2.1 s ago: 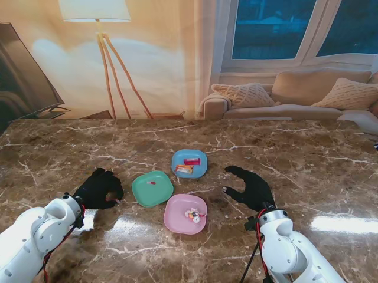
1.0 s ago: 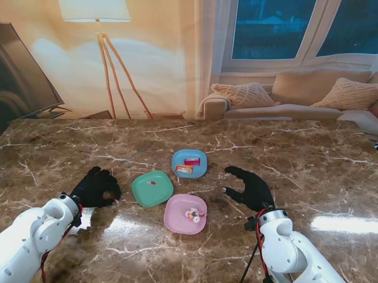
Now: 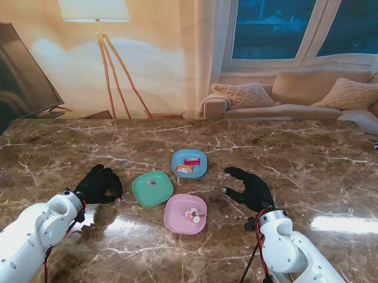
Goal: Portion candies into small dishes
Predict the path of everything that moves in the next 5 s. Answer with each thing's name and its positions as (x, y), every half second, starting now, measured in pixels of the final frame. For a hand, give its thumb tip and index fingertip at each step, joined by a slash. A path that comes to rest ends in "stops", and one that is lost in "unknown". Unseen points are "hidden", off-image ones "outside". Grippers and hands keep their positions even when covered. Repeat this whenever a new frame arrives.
pink and white capsule candy: (118, 199) (118, 200) (119, 200) (120, 196) (133, 186) (146, 185) stops
left hand: (116, 198)/(120, 196) (117, 198)/(120, 197) (117, 199)/(120, 197) (119, 195)/(122, 193) (132, 185)/(135, 184) (144, 183)/(146, 183) (134, 182)/(137, 181) (114, 192)/(119, 190) (103, 199)/(109, 196) (101, 200)/(106, 198) (103, 199)/(107, 198)

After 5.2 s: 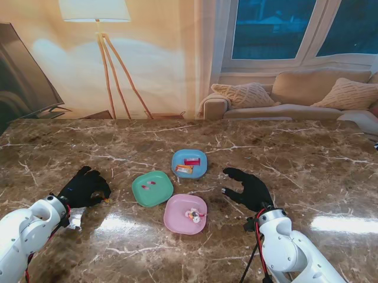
orange and red capsule candy: (107, 200) (108, 200) (109, 201) (109, 201) (111, 202) (118, 195) (134, 183) (145, 181) (148, 185) stops
left hand: (103, 199)/(107, 198) (105, 199)/(109, 198) (106, 199)/(109, 199) (107, 200)/(110, 199) (108, 200)/(112, 199) (116, 194)/(119, 193) (131, 182)/(134, 181) (142, 179)/(145, 178) (145, 181)/(150, 176) (150, 179)/(155, 164) (158, 177)/(157, 158)

